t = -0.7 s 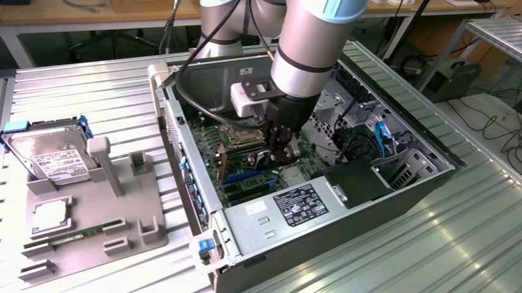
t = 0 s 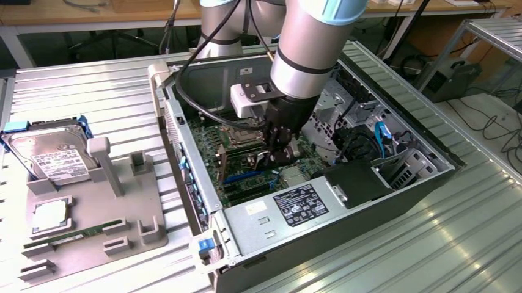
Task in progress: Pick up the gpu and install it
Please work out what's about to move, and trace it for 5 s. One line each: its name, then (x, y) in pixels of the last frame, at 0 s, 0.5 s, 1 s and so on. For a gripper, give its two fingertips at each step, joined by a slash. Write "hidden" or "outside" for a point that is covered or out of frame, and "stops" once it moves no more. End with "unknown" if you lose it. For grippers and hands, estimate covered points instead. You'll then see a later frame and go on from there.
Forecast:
graphics card: (261, 161) (260, 162) (260, 162) (259, 163) (259, 163) (258, 164) (256, 164) (254, 164) (251, 164) (248, 164) (245, 163)
gripper: (266, 154)/(270, 161) (266, 154)/(270, 161) (266, 155)/(270, 162) (266, 155)/(269, 162) (265, 156)/(269, 163) (265, 156)/(268, 163) (263, 156)/(267, 163) (260, 157)/(264, 164) (258, 157)/(261, 164) (255, 156)/(258, 163) (253, 156)/(256, 163)

